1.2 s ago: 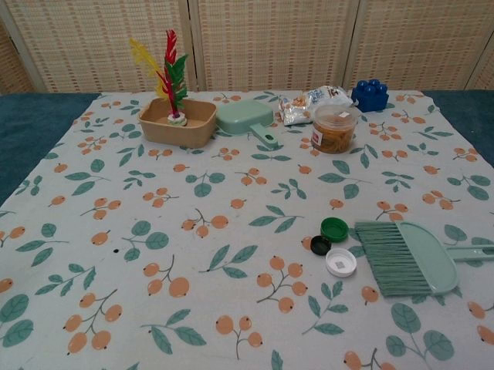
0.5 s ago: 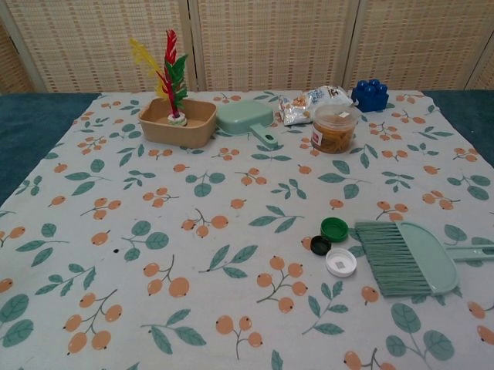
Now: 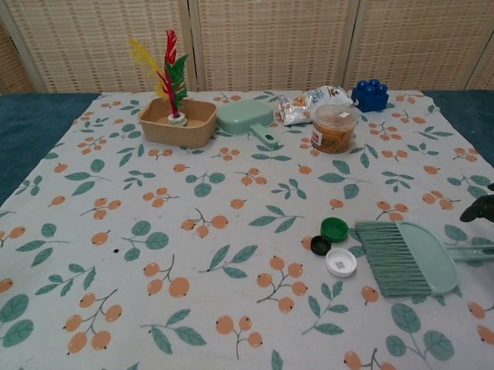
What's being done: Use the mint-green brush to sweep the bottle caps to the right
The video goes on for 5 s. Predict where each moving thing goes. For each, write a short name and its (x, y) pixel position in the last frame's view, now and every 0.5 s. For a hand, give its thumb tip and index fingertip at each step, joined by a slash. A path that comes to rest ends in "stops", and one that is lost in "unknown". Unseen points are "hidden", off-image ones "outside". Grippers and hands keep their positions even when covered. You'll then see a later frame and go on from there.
mint-green brush: (417, 257) (417, 257) (417, 257) (417, 257) (421, 257) (425, 241) (419, 222) (363, 227) (328, 256) (337, 249) (363, 227)
five-fingered robot hand: (492, 274)/(462, 219) (488, 277)/(463, 237) (479, 267)/(461, 237) (471, 266)/(456, 242) (471, 267)/(459, 245) (479, 244)/(467, 223) (480, 213)/(465, 194) (419, 199)/(397, 182) (364, 224)/(338, 208) (368, 219)/(343, 205) (391, 199)/(369, 186)

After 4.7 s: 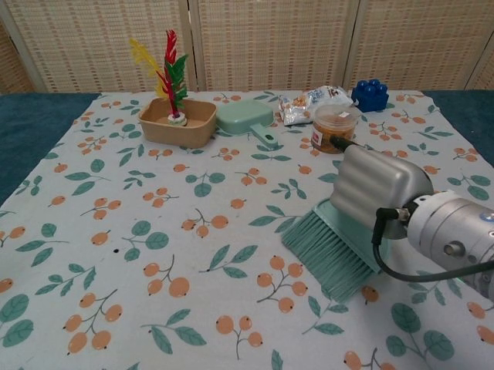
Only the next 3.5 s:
mint-green brush: (344, 240) (376, 218) (400, 200) (428, 179) (451, 158) (433, 148) (404, 211) (398, 239)
five-fingered robot hand: (374, 211)/(351, 199) (402, 191)/(380, 177) (424, 174)/(404, 160) (450, 154)/(431, 141) (474, 134)/(455, 121) (478, 139)/(462, 124) (455, 220)/(442, 200) (463, 255)/(418, 201)

